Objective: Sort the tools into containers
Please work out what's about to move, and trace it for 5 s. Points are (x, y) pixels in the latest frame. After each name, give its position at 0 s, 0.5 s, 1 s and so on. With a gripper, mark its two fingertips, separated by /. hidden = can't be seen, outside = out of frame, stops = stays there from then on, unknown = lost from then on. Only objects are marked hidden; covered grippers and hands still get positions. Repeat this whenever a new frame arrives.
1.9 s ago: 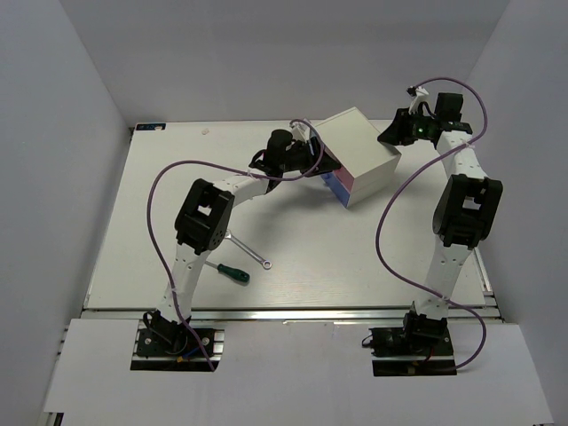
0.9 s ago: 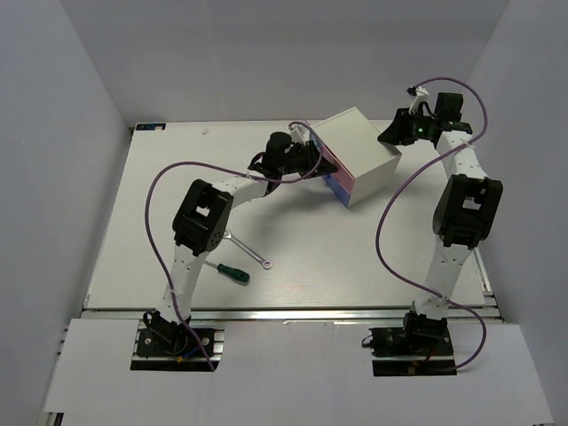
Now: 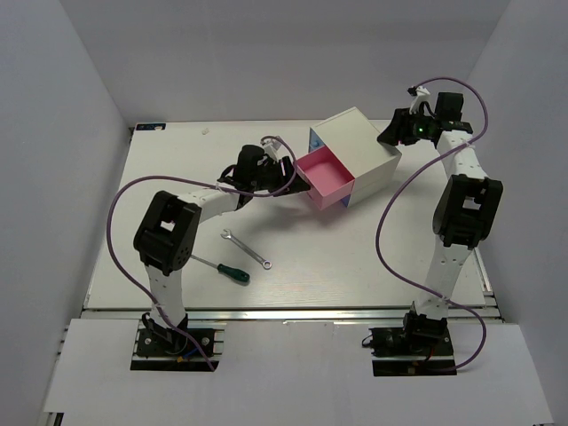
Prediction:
silver wrench: (246, 248) (246, 248) (246, 248) (246, 248) (246, 248) (247, 248) (253, 244) (260, 232) (263, 213) (261, 184) (287, 159)
robot's left gripper: (298, 189)/(309, 186) (264, 175)/(275, 171) (225, 193)/(225, 193) (186, 230)/(200, 217) (180, 250)/(194, 236) (177, 256)/(190, 242) (176, 257)/(189, 243) (177, 255)/(190, 241) (182, 250)/(195, 236) (189, 244)/(202, 230) (193, 241)/(205, 228)
robot's right gripper: (377, 139)/(389, 137) (393, 141)/(410, 139) (322, 161)/(329, 142) (258, 244)/(262, 232) (243, 250)/(250, 237) (244, 254)/(250, 243) (254, 252)/(256, 249) (273, 226)/(275, 224) (268, 220)/(269, 218) (261, 187)/(262, 184) (299, 149)/(300, 146)

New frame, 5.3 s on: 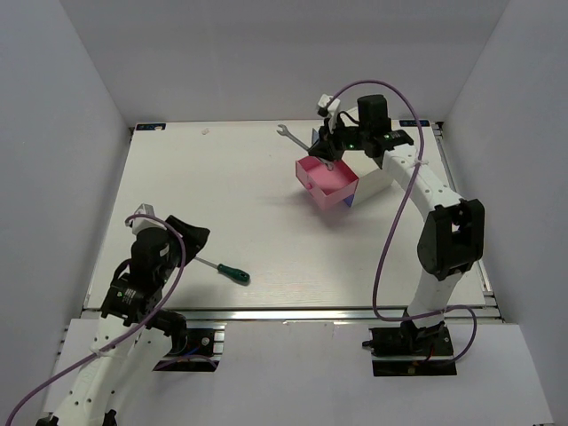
silver wrench: (305, 147) (319, 166) (325, 166) (331, 177) (332, 180) (333, 180) (334, 179) hidden hidden hidden hidden
pink drawer: (328, 177) (328, 177) (328, 177) (328, 177) (328, 177) (328, 176) (335, 173) (349, 164) stops
robot's left gripper: (194, 240)/(207, 228) (196, 239)/(209, 227) (199, 237)/(212, 225) (205, 232)/(219, 220) (252, 196)/(255, 194) (290, 191)/(299, 187) (304, 187)/(312, 183) (322, 171)/(330, 167) (326, 169)/(331, 166) (316, 179)/(324, 173) (319, 179)/(326, 174)
robot's right gripper: (309, 152)/(310, 149) (322, 170)/(323, 167) (331, 171)/(332, 168) (334, 172)/(338, 160) (340, 134)/(353, 123) (378, 131)/(397, 129) (382, 134)/(384, 134) stops

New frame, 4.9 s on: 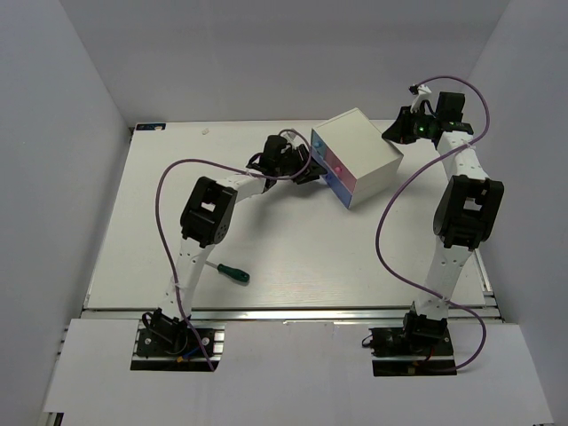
robot's left gripper: (319, 176)/(327, 171) (322, 180)/(329, 174) (326, 182)/(331, 178) (328, 181)/(331, 178) (321, 190)/(323, 189) (310, 193)/(320, 188) (317, 185)/(325, 180) (319, 183)/(326, 178) (321, 182)/(328, 177) stops

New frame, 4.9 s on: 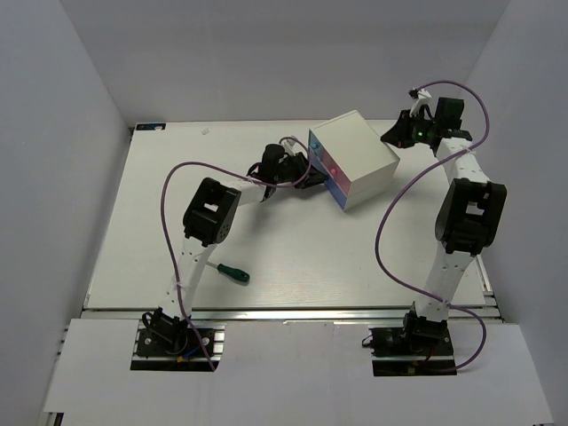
green-handled screwdriver: (222, 269) (222, 269) (222, 269) (222, 269) (222, 269) (222, 269) (222, 269) (221, 268) (220, 265) (243, 242) (273, 197)
dark blue drawer: (340, 174) (339, 174) (329, 182) (318, 188) stops
robot's left gripper: (324, 180)/(327, 177) (323, 181)/(326, 179) (308, 190)/(311, 187) (297, 199)/(301, 197) (288, 199)/(298, 193) (243, 180)/(243, 180) (181, 206)/(201, 193) (155, 240)/(175, 222) (150, 247)/(170, 228) (157, 242)/(175, 224) (189, 222)/(203, 209)
robot's right gripper: (380, 141)/(380, 141) (380, 141)/(380, 141) (372, 142)/(372, 142) (372, 143)/(373, 142) (369, 147)/(382, 145) (364, 147)/(365, 147) (258, 247)/(260, 234) (233, 279)/(239, 256) (231, 276)/(239, 257) (250, 253)/(255, 245) (285, 197)/(292, 191)

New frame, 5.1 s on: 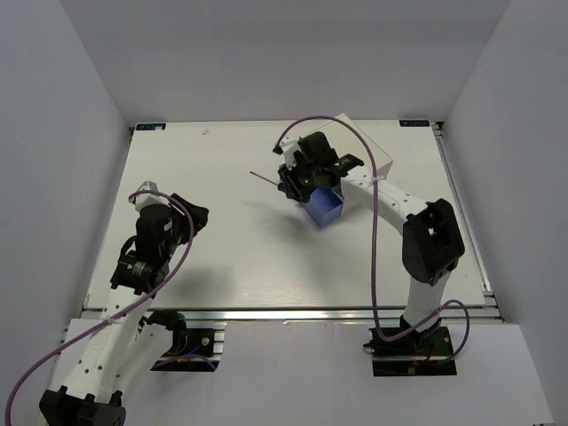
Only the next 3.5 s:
green-handled screwdriver: (280, 185) (311, 189) (314, 195) (314, 195) (313, 195) hidden hidden hidden
dark blue drawer: (317, 189) (319, 188) (319, 188) (319, 188) (322, 187) (333, 181) (335, 179) (339, 178)
robot's left gripper: (191, 220)/(205, 208) (206, 210)/(220, 199) (248, 208)/(249, 207) (285, 204)/(287, 202) (297, 200)/(301, 198) (313, 188)/(317, 185) (299, 196)/(305, 192) (263, 177)/(286, 170)
robot's right gripper: (289, 195)/(296, 189) (319, 189)/(327, 183) (308, 183)/(314, 178) (347, 124)/(366, 117) (367, 139)/(378, 137) (367, 142)/(369, 141) (365, 147)/(380, 146) (407, 127)/(433, 124)

